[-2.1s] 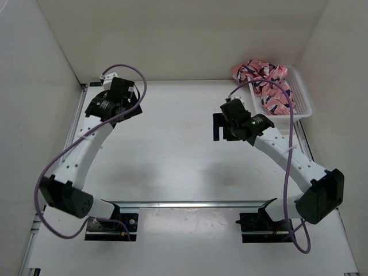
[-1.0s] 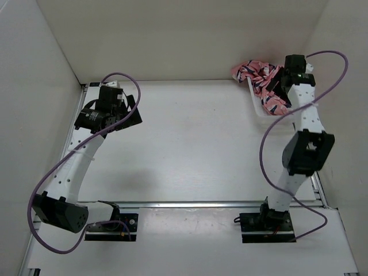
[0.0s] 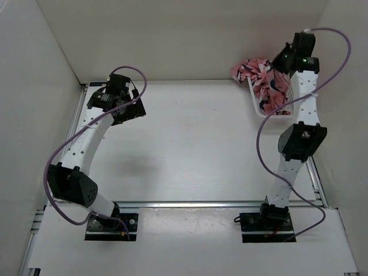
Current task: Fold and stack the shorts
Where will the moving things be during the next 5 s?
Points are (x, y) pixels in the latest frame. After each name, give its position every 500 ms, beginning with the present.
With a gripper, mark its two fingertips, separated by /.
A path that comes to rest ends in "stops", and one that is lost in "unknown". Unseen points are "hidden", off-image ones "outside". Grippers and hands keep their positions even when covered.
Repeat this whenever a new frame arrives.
pink shark-print shorts: (266, 84) (220, 95) (189, 154) (187, 164) (181, 161) (172, 152) (168, 146) (168, 145) (167, 143) (163, 105) (177, 96)
robot's left gripper: (122, 122)/(141, 115) (96, 115)/(114, 103) (111, 124)/(126, 115) (149, 148)/(167, 143) (157, 134)/(157, 134) (133, 103)/(148, 94) (111, 154)/(126, 141) (121, 182)/(132, 170) (127, 170)/(127, 170) (114, 80)/(114, 80) (111, 97)/(111, 97)
robot's right gripper: (271, 64)/(271, 64) (236, 48)/(236, 48) (215, 115)/(230, 118) (207, 172)/(225, 174) (203, 186)/(203, 186) (211, 140)/(228, 142) (222, 161)/(235, 166) (211, 158)/(221, 165) (210, 165)/(210, 165) (219, 72)/(219, 72) (227, 91)/(227, 91)

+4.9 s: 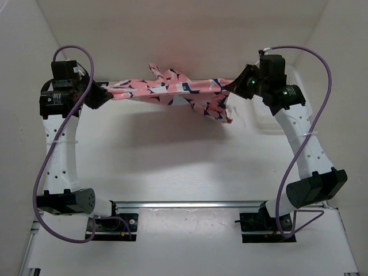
pink shark-print shorts: (179, 93) (166, 109) (166, 140) (179, 145) (173, 132) (173, 133) (178, 143) (185, 147) (187, 148) (186, 148) (182, 144)
robot's left gripper: (111, 95)/(111, 95) (81, 82)/(81, 82) (79, 80)/(79, 80) (122, 87)/(122, 87) (119, 83)/(119, 83) (118, 95)/(118, 95) (138, 138)/(138, 138) (158, 166)/(158, 166) (157, 181)/(175, 174) (163, 190)/(182, 187) (163, 182)/(163, 182)
robot's right gripper: (228, 87)/(228, 87) (239, 92)/(239, 92) (247, 99)/(247, 99) (218, 103)/(218, 103) (211, 99)/(211, 99) (211, 99)/(211, 99) (226, 115)/(226, 115) (235, 126)/(235, 126) (232, 120)/(244, 126) (230, 136)/(241, 142) (226, 142)/(226, 142)

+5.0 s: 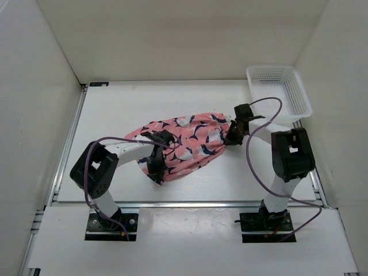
pink shark-print shorts: (182, 144) (177, 150) (177, 151) (177, 149) (183, 150) (187, 150) (183, 150) (176, 152) (171, 152) stops
robot's left gripper: (159, 179)/(160, 179) (136, 173)/(155, 169) (130, 154)/(149, 147) (128, 154)/(146, 147) (135, 153)/(137, 152) (140, 162)/(140, 162) (146, 160)/(146, 160) (147, 158)/(147, 158) (145, 157)/(145, 157) (127, 138)/(135, 134) (151, 135)/(169, 134)
robot's right gripper: (225, 144)/(225, 144) (222, 157)/(237, 165) (226, 148)/(238, 153) (230, 144)/(230, 144) (239, 148)/(240, 148) (249, 149)/(249, 149) (227, 127)/(228, 127) (175, 141)/(175, 141) (157, 143)/(162, 140) (172, 134)/(173, 134) (202, 144)/(212, 145)

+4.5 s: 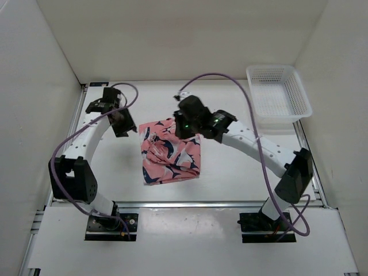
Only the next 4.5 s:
pink shark-print shorts: (170, 152) (169, 151) (166, 149) (161, 146) (172, 143) (174, 147) stops
robot's left gripper: (129, 135)/(137, 131) (152, 136)/(169, 135) (156, 132)/(157, 132) (154, 129)/(155, 129) (157, 131)/(158, 130) (156, 147)/(165, 144) (152, 129)/(154, 129) (157, 146)/(157, 146) (146, 124)/(163, 120) (118, 127)/(138, 121)
robot's right gripper: (176, 134)/(178, 133) (203, 144)/(213, 144) (193, 150)/(207, 152) (179, 155)/(183, 156) (196, 148)/(196, 148) (201, 157)/(210, 158) (189, 125)/(189, 125) (197, 128)/(197, 128) (198, 118)/(212, 121) (233, 130)/(252, 136)

